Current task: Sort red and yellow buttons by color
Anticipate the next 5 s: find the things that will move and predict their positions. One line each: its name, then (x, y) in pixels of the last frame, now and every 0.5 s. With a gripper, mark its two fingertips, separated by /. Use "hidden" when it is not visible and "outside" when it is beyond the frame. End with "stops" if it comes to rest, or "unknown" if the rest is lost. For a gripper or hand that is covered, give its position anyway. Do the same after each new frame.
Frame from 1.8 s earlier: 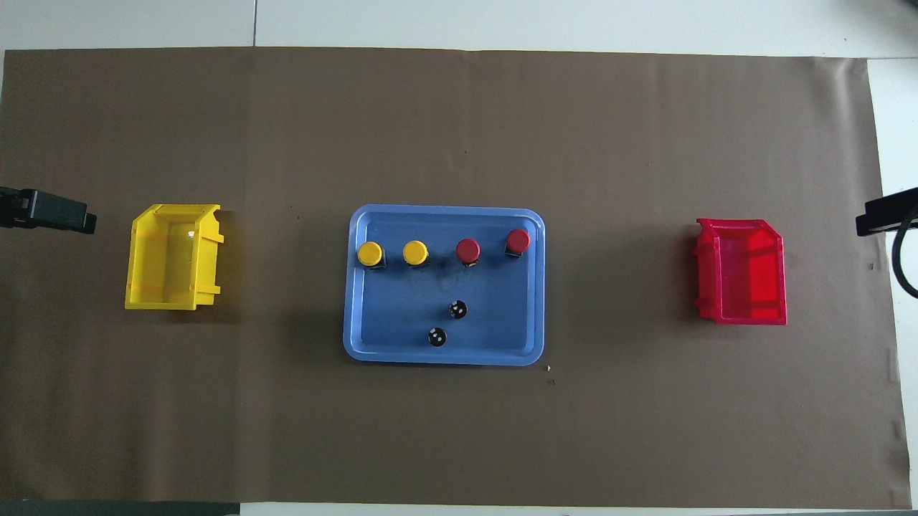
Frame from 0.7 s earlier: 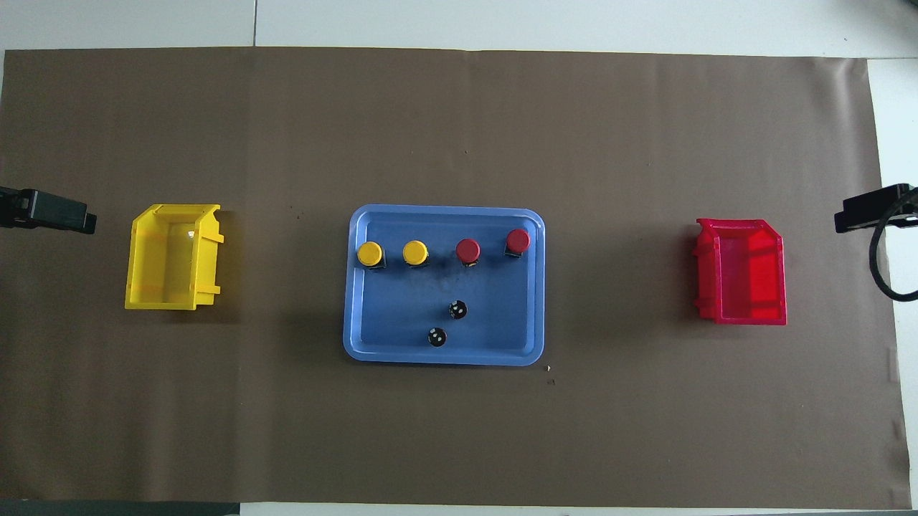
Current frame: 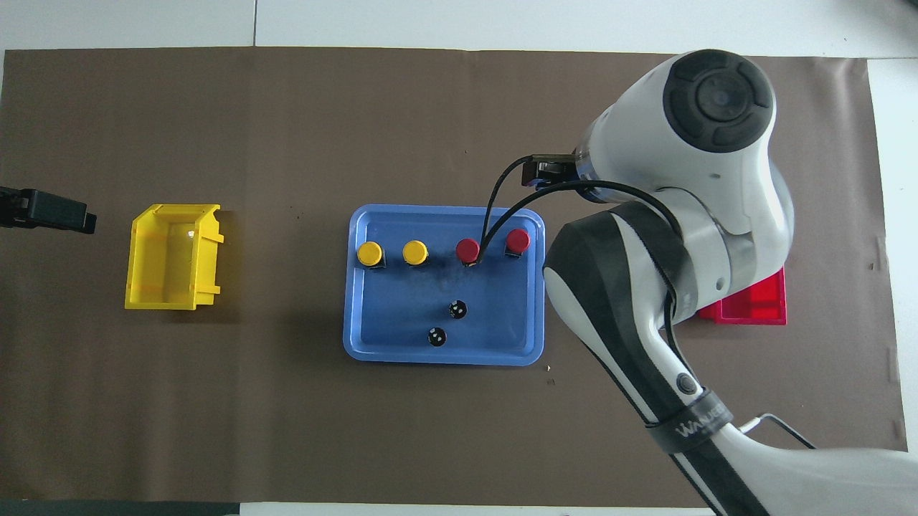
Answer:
red push button: (518, 242) (518, 242) (518, 242) hidden hidden hidden hidden hidden (742, 290) (740, 291) hidden
yellow push button: (370, 255) (370, 255) (370, 255) (370, 255) (370, 255) (370, 255) (370, 255) (370, 255) (368, 253) (184, 221) (147, 245)
robot's left gripper: (85, 223)/(9, 218) (85, 223)/(9, 218) (59, 226)/outside (55, 225)/outside (162, 204)/(94, 212) (335, 228)/(286, 239) (383, 239)/(339, 249) (386, 247)/(346, 256) (371, 240)/(348, 246) (187, 206)/(157, 209) (119, 235)/(91, 237)
robot's right gripper: (607, 187)/(543, 182) (560, 213)/(506, 211) (539, 234)/(491, 235) (537, 239)/(496, 240) (535, 224)/(512, 224) (678, 209)/(652, 213) (763, 256)/(740, 262) (771, 265)/(748, 270) (753, 283)/(732, 289) (760, 285)/(726, 293) (788, 245)/(731, 259)

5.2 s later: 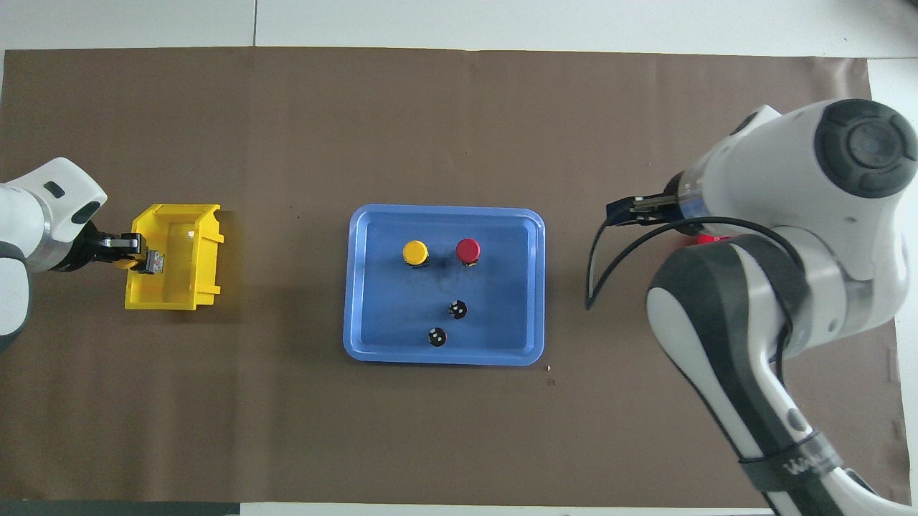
red push button: (468, 252) hidden hidden hidden hidden hidden (704, 206) (736, 227) (745, 243) (738, 247) (736, 247)
yellow push button: (141, 261) (164, 279) (166, 278) (166, 278) (166, 278) (166, 278) (166, 278) (166, 278) (166, 278) (166, 278) hidden
yellow push button: (416, 254) (416, 254) (416, 254) (416, 254) (416, 254) (416, 254) (416, 254) hidden hidden hidden (268, 215)
robot's left gripper: (137, 252)/(110, 253) (167, 275)/(142, 276) (169, 264)/(130, 265) (48, 228)/outside (167, 204)/(93, 205) (300, 201)/(237, 208) (402, 222)/(346, 231) (435, 243)/(383, 252) (430, 246)/(395, 252) (412, 239)/(389, 244) (267, 198)/(238, 202)
robot's right gripper: (683, 212)/(620, 217) (496, 217)/(438, 209) (484, 230)/(439, 227) (492, 246)/(451, 244) (486, 249)/(457, 248) (507, 229)/(483, 229) (743, 192)/(716, 197) (759, 217)/(735, 224) (768, 230)/(744, 238) (758, 238)/(736, 246) (775, 231)/(728, 249)

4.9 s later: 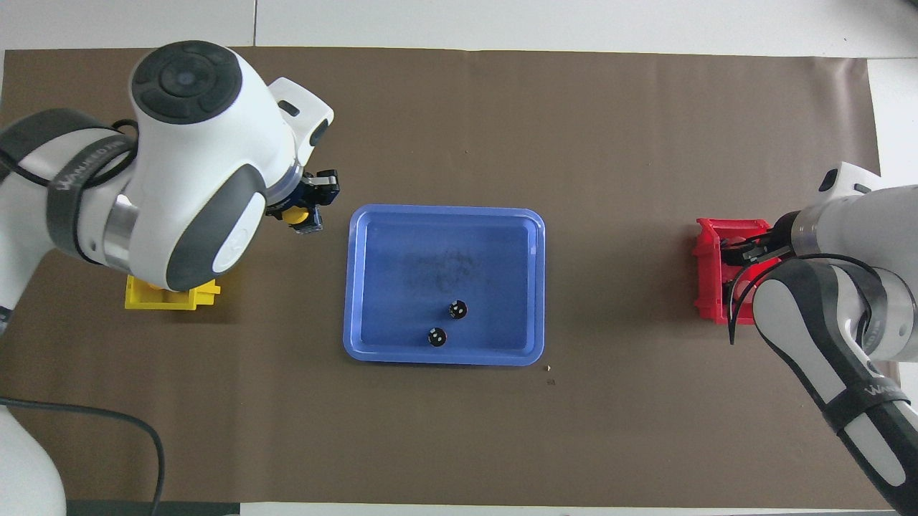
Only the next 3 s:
yellow push button: (300, 218) (125, 202) (127, 215) (158, 225) (170, 234) stops
robot's left gripper: (309, 206)/(281, 211) (118, 191)/(88, 188) (126, 205)/(98, 201) (156, 222)/(131, 219) (167, 230)/(143, 228) (175, 228)/(141, 225) (147, 205)/(84, 200)
robot's right gripper: (769, 234)/(729, 249) (818, 196)/(759, 216) (904, 194)/(828, 202) outside/(873, 222) outside/(873, 227) outside/(868, 231) outside/(845, 233)

